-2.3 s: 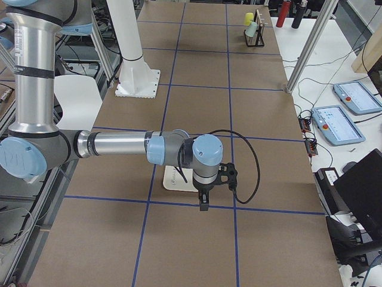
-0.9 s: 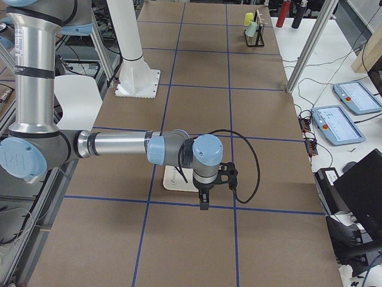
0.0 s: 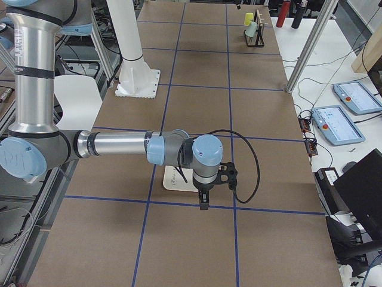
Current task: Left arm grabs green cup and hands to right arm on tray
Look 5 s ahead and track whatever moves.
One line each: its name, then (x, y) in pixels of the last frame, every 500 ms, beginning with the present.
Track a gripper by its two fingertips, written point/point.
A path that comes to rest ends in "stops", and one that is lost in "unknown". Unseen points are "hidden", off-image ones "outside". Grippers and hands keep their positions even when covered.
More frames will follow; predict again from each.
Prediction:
robot's left gripper: (236, 5)/(237, 10) (239, 10)/(241, 16) (243, 15)/(246, 22) (247, 19)/(250, 25) (249, 22)/(251, 28) (248, 25)/(251, 31) (248, 25)/(250, 32) (248, 26)/(250, 33) (248, 26)/(251, 32) (249, 25)/(252, 32) (251, 24)/(254, 31)

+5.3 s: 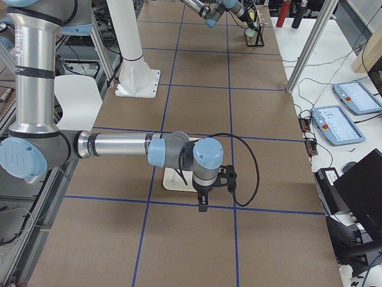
pale green cup: (251, 30) (251, 30) (252, 30) (252, 29) (253, 24) (255, 19) (256, 16) (257, 15) (259, 15) (257, 18) (254, 23)
robot's left gripper: (251, 24)/(254, 31) (252, 25)/(254, 31) (252, 26)/(254, 31) (253, 24)/(255, 29) (254, 22)/(257, 26) (255, 16)/(258, 21) (257, 7)/(258, 11) (259, 4)/(262, 8) (259, 9)/(262, 12) (257, 14)/(261, 15) (253, 20)/(257, 20)
robot's right gripper: (201, 184)/(202, 206) (201, 184)/(202, 206) (201, 184)/(202, 206) (200, 185)/(201, 207) (200, 185)/(201, 207) (201, 184)/(202, 206) (201, 184)/(202, 206) (205, 174)/(207, 196) (219, 166)/(225, 187) (243, 142)/(247, 162) (254, 109)/(255, 129)

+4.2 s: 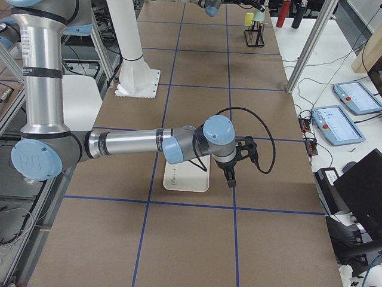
pale green cup: (259, 14) (256, 20) (252, 25) (245, 29) (238, 33) (231, 33) (225, 32) (222, 34) (219, 36) (216, 40) (214, 41)
robot's left gripper: (259, 10)/(262, 13) (256, 16)/(260, 17) (251, 23)/(255, 23) (243, 32)/(248, 28) (235, 35)/(241, 29) (230, 34)/(237, 27) (223, 35)/(230, 27) (216, 39)/(224, 32) (216, 41)/(224, 33) (212, 45)/(220, 38) (210, 47)/(218, 40)
robot's right gripper: (228, 161)/(233, 181) (249, 131)/(253, 151) (253, 101)/(253, 120) (248, 71)/(246, 90) (235, 53)/(233, 71) (223, 44)/(222, 61) (221, 39)/(221, 56) (219, 41)/(219, 56) (214, 44)/(215, 59) stops

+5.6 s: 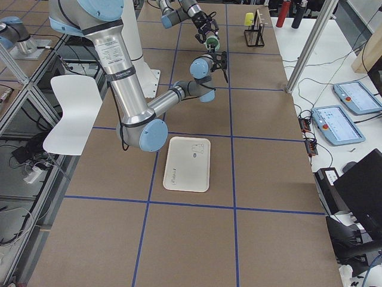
pale green cup: (213, 42) (211, 43) (211, 44) (210, 44) (210, 44) (209, 44) (210, 45) (210, 45) (212, 46) (214, 47) (218, 54)
robot's right gripper: (215, 47)/(215, 61) (215, 46)/(215, 60) (215, 45)/(215, 58) (215, 47)/(216, 57) (215, 47)/(215, 56) (215, 48)/(215, 56) (214, 50)/(214, 56) (214, 51)/(214, 56) (214, 53)/(214, 54) (214, 53)/(214, 54) (216, 58)/(216, 59)

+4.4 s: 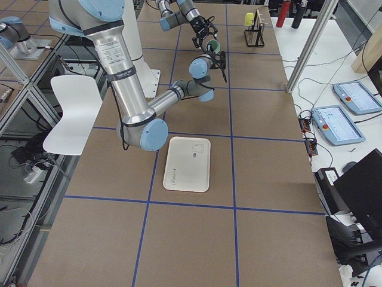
pale green cup: (213, 47) (218, 53) (221, 57) hidden hidden hidden (227, 142) (215, 146) (204, 151) (195, 154) (193, 157)
robot's left gripper: (204, 52)/(216, 43) (205, 52)/(216, 42) (205, 51)/(216, 42) (207, 53)/(215, 45) (211, 53)/(216, 49) (219, 45)/(223, 45) (226, 36)/(228, 38) (230, 31)/(232, 34) stops
robot's right gripper: (214, 53)/(214, 54) (216, 57)/(216, 58) (227, 67)/(227, 67) (241, 84)/(241, 85) (245, 106)/(245, 107) (239, 129)/(240, 130) (230, 145)/(230, 145) (212, 153)/(213, 153) (204, 153)/(205, 154) (201, 154)/(201, 154) (199, 155)/(199, 156)

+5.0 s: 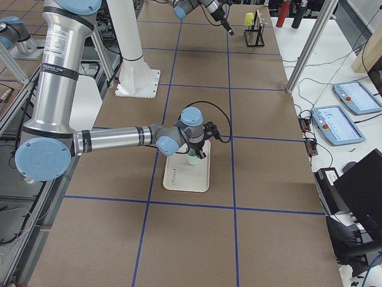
robot's left gripper: (229, 32)/(231, 36) (229, 32)/(231, 36) (231, 29)/(233, 33) (236, 12)/(236, 19) (232, 0)/(230, 6) outside outside outside stops
robot's right gripper: (199, 155)/(199, 156) (195, 147)/(201, 158) (194, 144)/(201, 159) (202, 159)/(211, 175) (210, 163)/(219, 180) (212, 166)/(220, 185) (205, 173)/(211, 193) (203, 175)/(206, 197) (205, 180)/(207, 202) (208, 182)/(212, 204) (209, 182)/(213, 203)

